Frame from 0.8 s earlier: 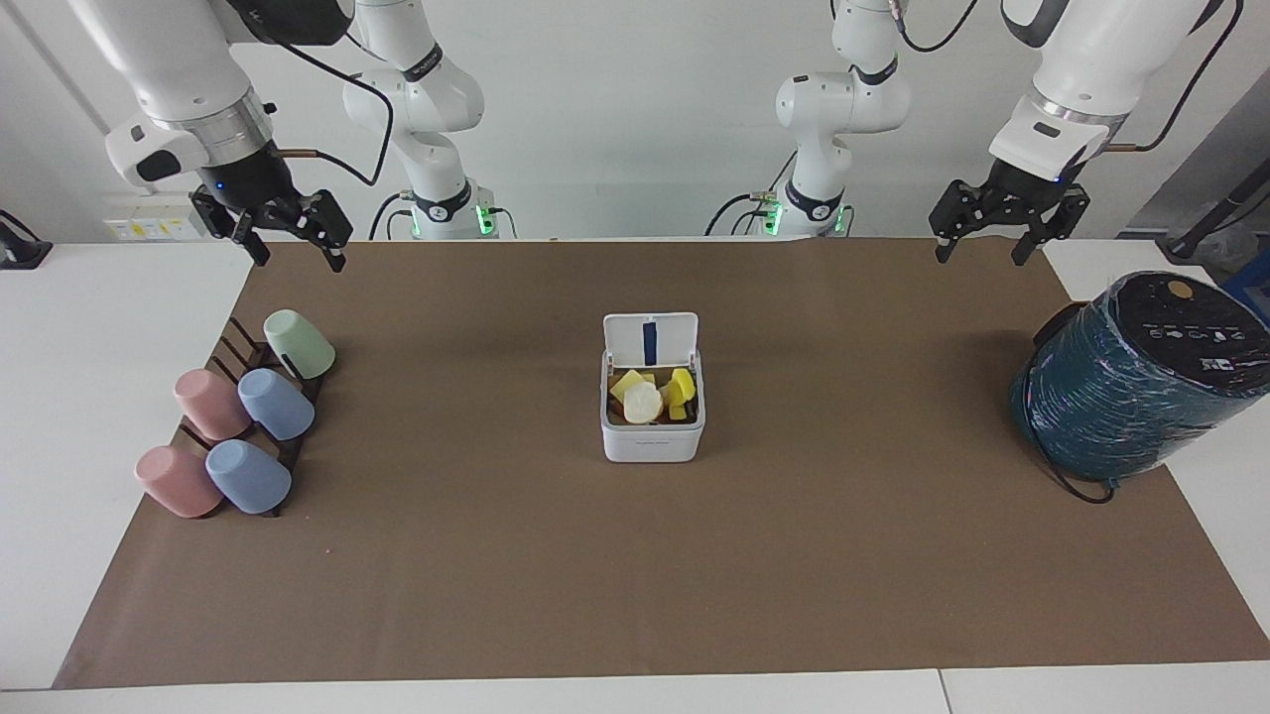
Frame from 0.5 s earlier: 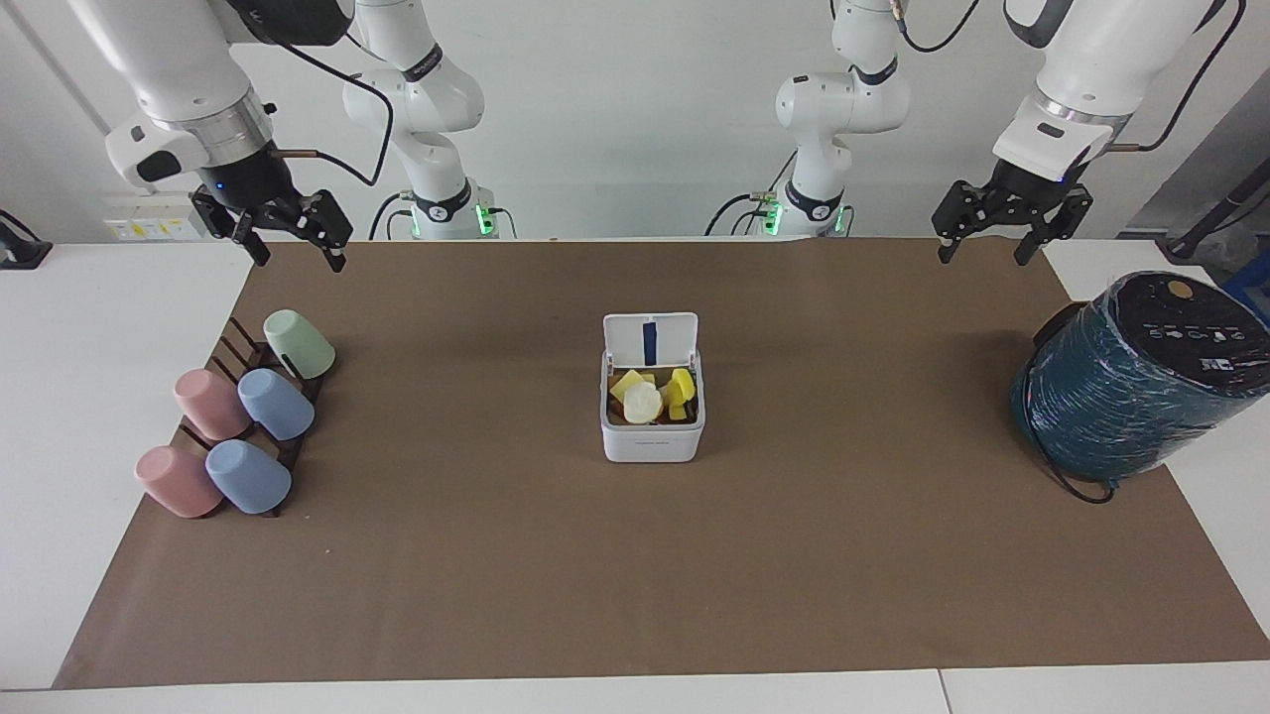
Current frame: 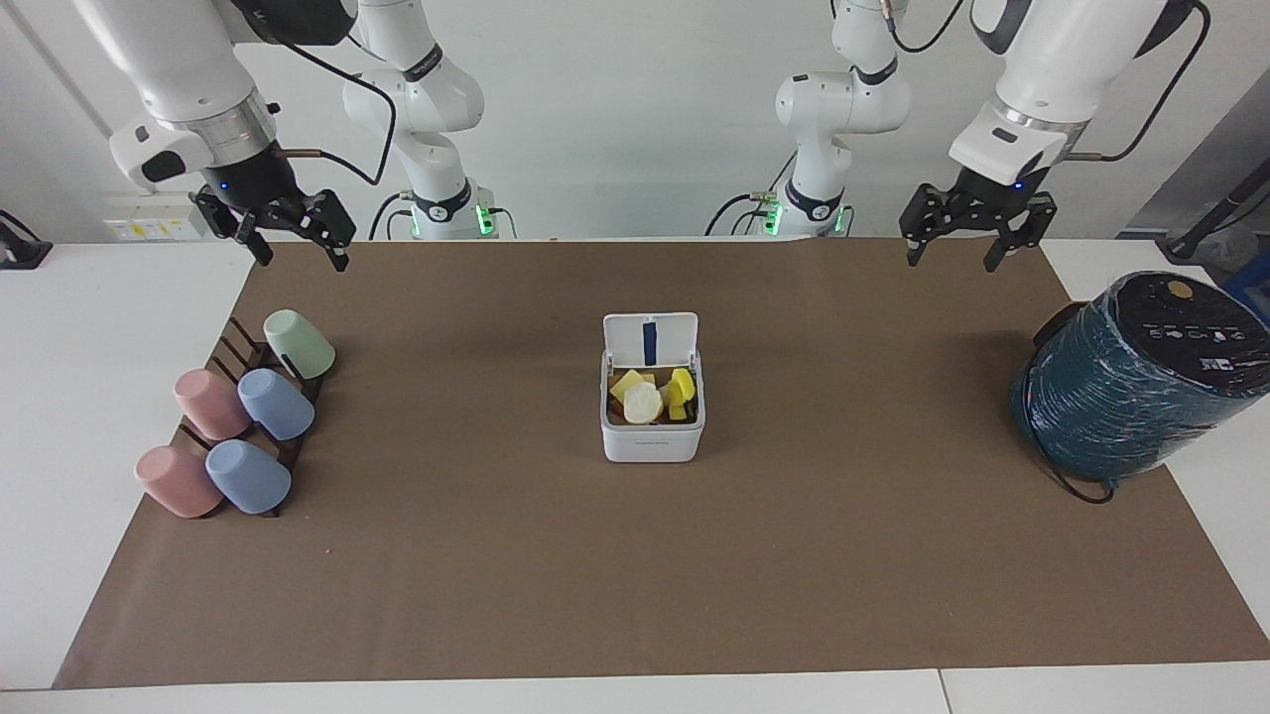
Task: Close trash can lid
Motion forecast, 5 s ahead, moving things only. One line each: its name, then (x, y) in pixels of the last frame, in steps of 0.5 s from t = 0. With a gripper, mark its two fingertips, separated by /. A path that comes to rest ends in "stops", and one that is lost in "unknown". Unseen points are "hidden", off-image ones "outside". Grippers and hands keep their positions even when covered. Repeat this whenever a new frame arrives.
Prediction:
white trash can lid: (651, 339) (651, 339) (651, 339) (651, 353) (651, 366) (651, 383) stops
robot's left gripper: (916, 259)/(988, 263) (779, 263)/(835, 270) (710, 281)/(711, 281) (660, 335)/(661, 335) (653, 387)/(654, 387) (647, 417)/(648, 417) (647, 417)/(647, 417) (649, 411)/(650, 411) (646, 409)/(653, 411) (659, 362)/(699, 366) (753, 350)/(814, 352)

